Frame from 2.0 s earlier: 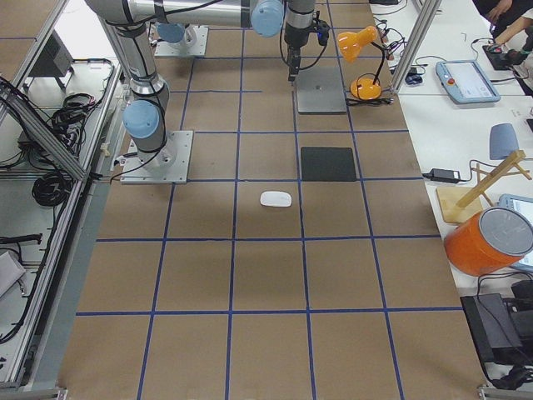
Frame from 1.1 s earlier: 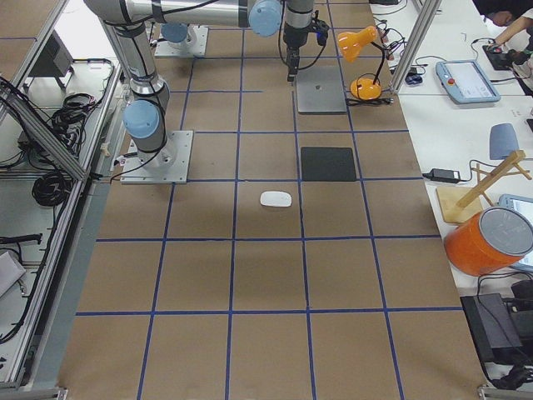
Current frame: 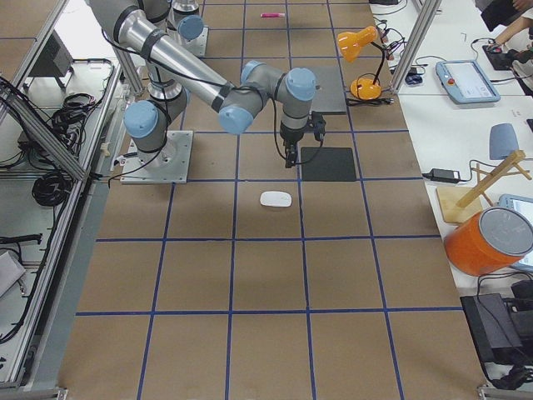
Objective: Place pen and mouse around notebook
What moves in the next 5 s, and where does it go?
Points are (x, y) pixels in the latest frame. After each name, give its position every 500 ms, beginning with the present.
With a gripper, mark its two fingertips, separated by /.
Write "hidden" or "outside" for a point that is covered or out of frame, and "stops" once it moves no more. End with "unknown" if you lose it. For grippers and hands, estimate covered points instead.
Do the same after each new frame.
white computer mouse: (276, 199) (276, 199) (276, 199) (276, 199) (276, 199) (284, 197) (304, 179) (317, 166) (321, 163) (324, 160) (325, 160)
pink pen: (272, 15) (272, 15) (272, 15) (272, 15) (272, 15) (272, 14) (275, 11) (278, 20) (279, 39) (281, 58) hidden
right gripper: (289, 168)/(289, 162) (286, 194)/(286, 188) (284, 204)/(284, 197) (283, 206)/(283, 197) (282, 207)/(282, 197) (290, 205)/(290, 194) (309, 186)/(309, 176) (323, 173)/(323, 163) (327, 170)/(327, 160) (332, 167)/(332, 157) (340, 154)/(340, 146)
left gripper: outside (277, 8)/(277, 4) (277, 11)/(277, 7) (277, 14)/(277, 10) (277, 17)/(277, 14) (277, 16)/(277, 13) (280, 12)/(279, 9) (284, 19)/(281, 17) (286, 36)/(282, 34) (287, 54)/(282, 52) (281, 66)/(276, 65)

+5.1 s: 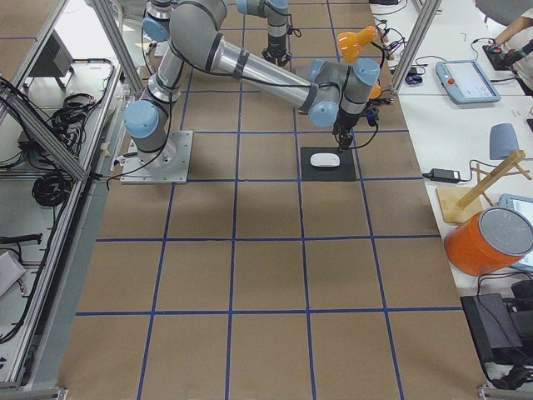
right gripper: (342, 152)/(342, 144) (331, 119)/(332, 112) (318, 98)/(319, 92) (305, 79)/(306, 73) (299, 69)/(299, 64) (299, 68)/(299, 63) (299, 68)/(299, 63) (299, 68)/(299, 63) (299, 69)/(299, 64) stops
left gripper: (279, 68)/(274, 68) (274, 78)/(269, 78) (276, 81)/(271, 81) (278, 84)/(272, 83) (283, 77)/(276, 76) (290, 62)/(281, 61) outside outside outside outside outside

